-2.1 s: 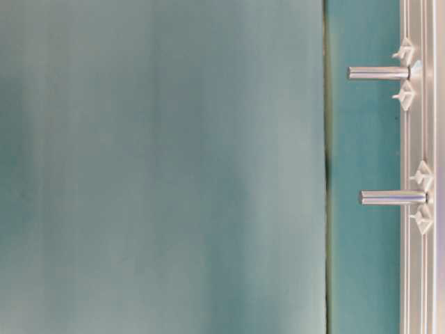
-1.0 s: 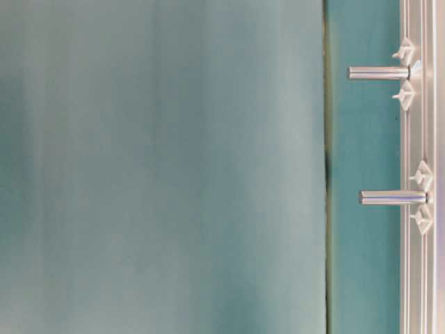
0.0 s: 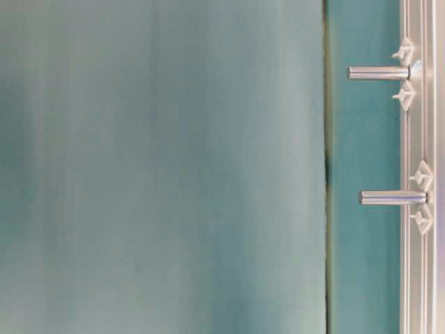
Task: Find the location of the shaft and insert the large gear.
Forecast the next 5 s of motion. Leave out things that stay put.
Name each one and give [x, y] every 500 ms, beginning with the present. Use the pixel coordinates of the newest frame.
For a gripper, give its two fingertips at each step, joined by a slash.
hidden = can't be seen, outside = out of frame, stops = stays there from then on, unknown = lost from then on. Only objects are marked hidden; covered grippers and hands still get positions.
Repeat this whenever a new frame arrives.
robot's left gripper: outside outside [318, 309]/[320, 312] [370, 279]/[373, 281] [424, 260]/[428, 263] outside outside outside outside outside outside

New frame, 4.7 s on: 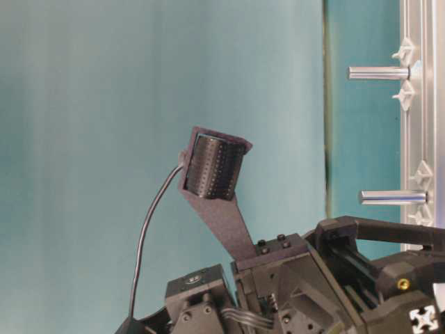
large blue gear: hidden hidden hidden hidden hidden hidden hidden [444, 232] [404, 207] [331, 168] [288, 137]
robot's left gripper: outside outside outside outside outside outside outside [431, 209]/outside [357, 180]/[399, 197] [282, 145]/[307, 154] [246, 121]/[266, 128]

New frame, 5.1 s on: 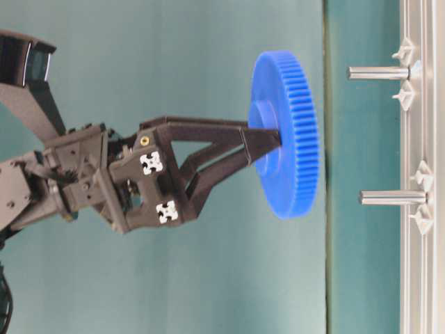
large blue gear: [284, 134] [279, 111] [288, 97] [297, 84] [316, 77] [342, 74] [347, 63] [346, 69] stops
robot's left gripper: [245, 119]/[265, 127] [243, 100]/[264, 107] [251, 82]/[272, 85] [254, 70]/[274, 70] [284, 70]/[308, 70] [302, 63]/[329, 62] [308, 55]/[335, 51] [306, 69]/[331, 66] [307, 69]/[332, 65] [307, 70]/[331, 63] [308, 74]/[333, 68]

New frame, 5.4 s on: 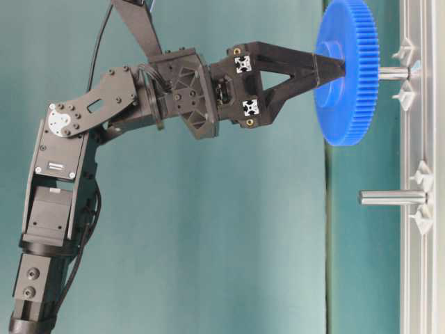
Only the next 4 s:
large blue gear: [347, 71] [366, 71] [384, 71] [395, 71] stops
robot's left gripper: [309, 72]/[336, 66] [284, 56]/[311, 47] [294, 62]/[322, 55] [296, 62]/[325, 57] [286, 59]/[313, 53] [274, 57]/[298, 48] [270, 58]/[293, 50] [262, 57]/[283, 48] unknown

